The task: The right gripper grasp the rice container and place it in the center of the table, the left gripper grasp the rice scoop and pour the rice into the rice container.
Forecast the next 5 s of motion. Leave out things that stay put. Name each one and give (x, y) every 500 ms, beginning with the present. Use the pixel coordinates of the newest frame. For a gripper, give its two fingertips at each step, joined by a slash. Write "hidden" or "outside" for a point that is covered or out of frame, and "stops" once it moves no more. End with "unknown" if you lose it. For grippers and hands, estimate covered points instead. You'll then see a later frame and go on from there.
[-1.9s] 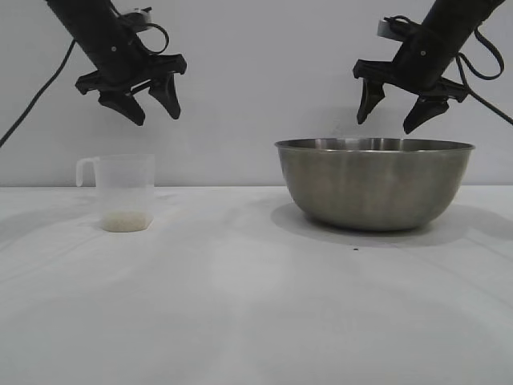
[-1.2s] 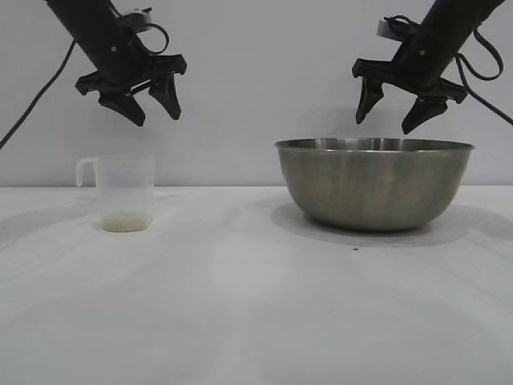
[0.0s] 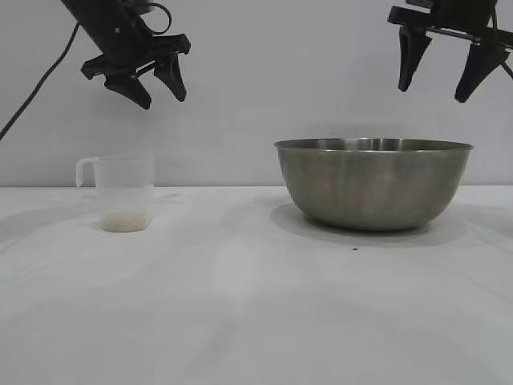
stainless steel bowl: (374, 184) (374, 184) (374, 184) (374, 184) (369, 184) (342, 185) (327, 187) stops
right gripper: (402, 90)/(460, 101) (409, 119)/(469, 131) (416, 142)/(468, 151) (423, 158)/(459, 163) (441, 171)/(456, 175) (421, 177)/(430, 181) (400, 172)/(419, 177) (383, 134)/(433, 142) outside outside outside

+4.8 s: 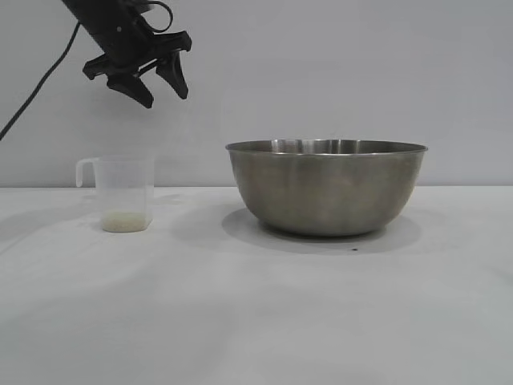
left gripper: (150, 107)/(185, 98) (150, 107)/(185, 98) (150, 107)/(185, 98) (150, 107)/(185, 98) (149, 107)/(184, 99) (157, 90)/(191, 77) (167, 63)/(200, 44) (169, 63)/(198, 48) (156, 69)/(187, 58) (139, 76)/(172, 68) (154, 74)/(187, 67)

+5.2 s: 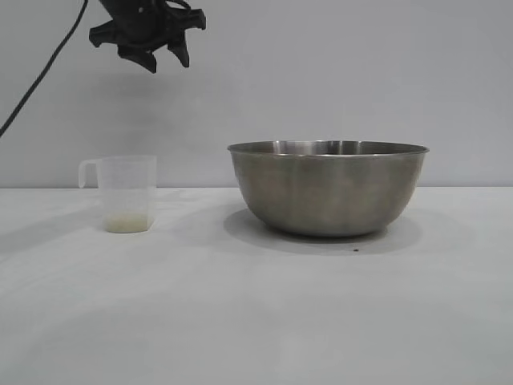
left gripper: (154, 72)/(187, 67) (141, 88)/(176, 83) (108, 94)/(145, 88) (74, 101)/(113, 95) (37, 115)/(79, 108) (48, 143)/(83, 140) (36, 184)/(74, 178) (31, 222)/(70, 213) (36, 216)/(73, 206) (49, 198)/(84, 187) (67, 193)/(98, 183)

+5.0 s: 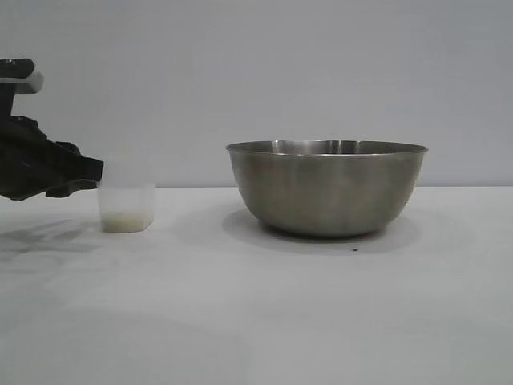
clear plastic measuring cup: (123, 192) (125, 190) (136, 181) (140, 161) (160, 113) (205, 83) (248, 78) (277, 92) (287, 109) (276, 114) (286, 104)
left gripper: (67, 193)/(98, 183) (101, 173)/(108, 168) (109, 164)/(116, 160) (114, 144)/(120, 140) (133, 95)/(138, 89) (181, 58)/(186, 51) (231, 44)/(236, 36) (274, 53)/(279, 44) (302, 73)/(309, 66) (305, 87)/(313, 82) (315, 77)/(324, 69)

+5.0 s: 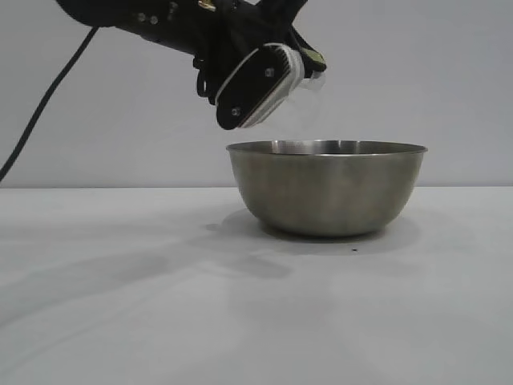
clear plastic measuring cup: (287, 103) (243, 66) (170, 69) (150, 104) (139, 154) (131, 169) (134, 188) (143, 188) (152, 188) stops
left gripper: (316, 75)/(325, 68) (246, 39)/(253, 33) (158, 44)/(165, 40) (132, 85)/(140, 81) (119, 136)/(127, 133) (109, 153)/(117, 149) (108, 173)/(118, 170) (107, 181)/(134, 169) (108, 186)/(137, 168) (90, 176)/(114, 153) (71, 160)/(90, 131)

